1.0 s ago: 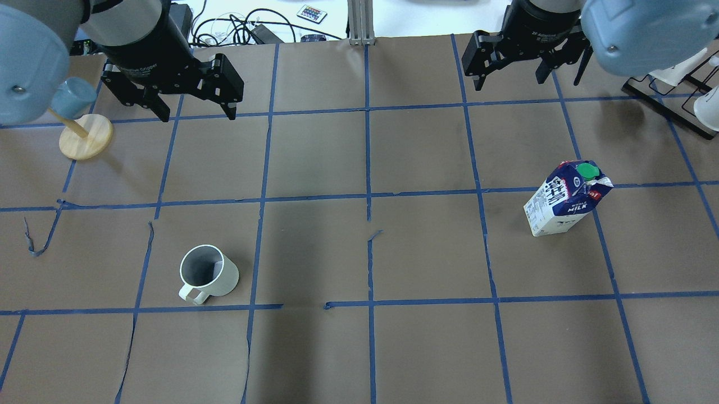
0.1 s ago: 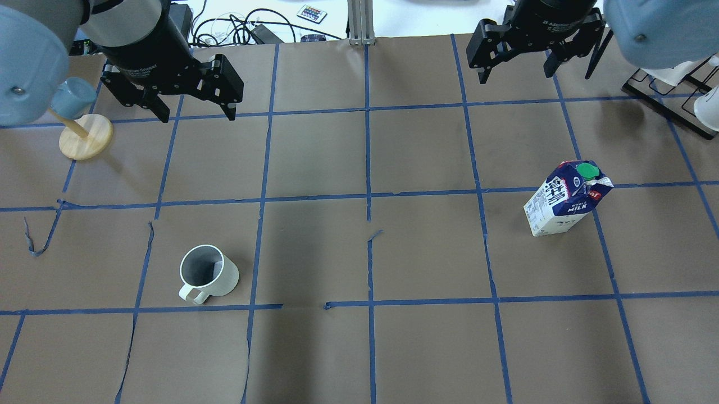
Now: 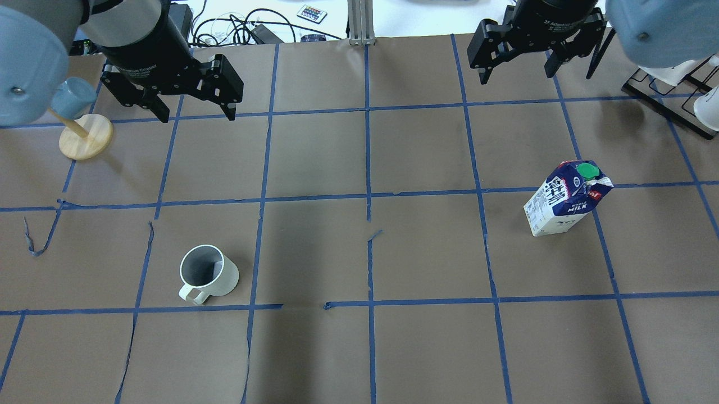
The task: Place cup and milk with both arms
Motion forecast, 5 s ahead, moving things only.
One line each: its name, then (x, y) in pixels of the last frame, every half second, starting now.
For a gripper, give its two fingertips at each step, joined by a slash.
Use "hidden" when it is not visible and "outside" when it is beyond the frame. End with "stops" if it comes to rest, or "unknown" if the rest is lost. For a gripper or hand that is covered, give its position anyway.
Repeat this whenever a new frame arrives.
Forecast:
white mug: (209, 274) (209, 274) (209, 274) (208, 274) (206, 273) (235, 259) (317, 255) (365, 259) stops
blue and white milk carton: (566, 199) (566, 199) (566, 199) (566, 199) (566, 199) (566, 199) (566, 199) (566, 199) (570, 196) (560, 179) (498, 178)
robot's left gripper: (169, 118)/(230, 115) (169, 137)/(230, 137) (177, 212)/(231, 212) (199, 264)/(243, 263) (219, 267)/(231, 266) (246, 249)/(248, 249) (341, 237)/(343, 236) (384, 249)/(387, 248) (352, 222)/(392, 211) (287, 172)/(341, 164) (221, 155)/(281, 149)
robot's right gripper: (484, 79)/(545, 73) (485, 78)/(546, 72) (523, 87)/(582, 82) (553, 119)/(606, 114) (556, 154)/(604, 149) (555, 175)/(601, 169) (559, 185)/(604, 179) (561, 189)/(600, 183) (569, 187)/(588, 183) (566, 166)/(581, 164) (490, 163)/(504, 162)

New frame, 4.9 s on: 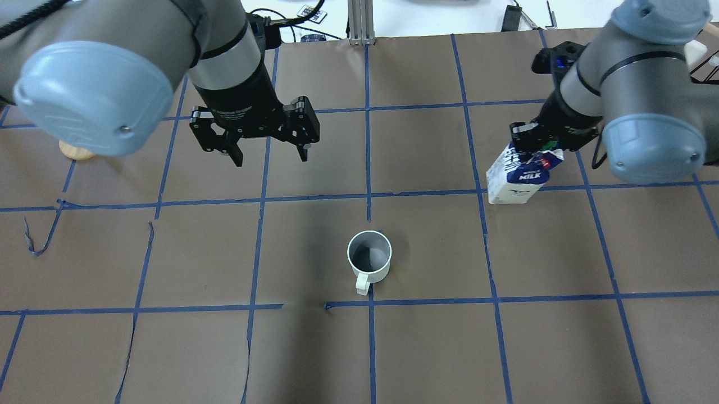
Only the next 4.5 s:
blue and white milk carton: (522, 169) (436, 198) (417, 212) (412, 223) (417, 233) (414, 238) stops
robot's left gripper: (242, 161)/(301, 155) (178, 139)/(238, 133) (169, 138)/(229, 134) (168, 137)/(228, 135) stops
robot's right gripper: (523, 157)/(537, 157) (426, 189)/(441, 189) (409, 213)/(422, 213) (406, 220)/(420, 220) (411, 230)/(425, 229) (408, 236)/(422, 235) (406, 243)/(425, 242) (393, 214)/(433, 212) (444, 115)/(501, 111) (477, 94)/(539, 87)

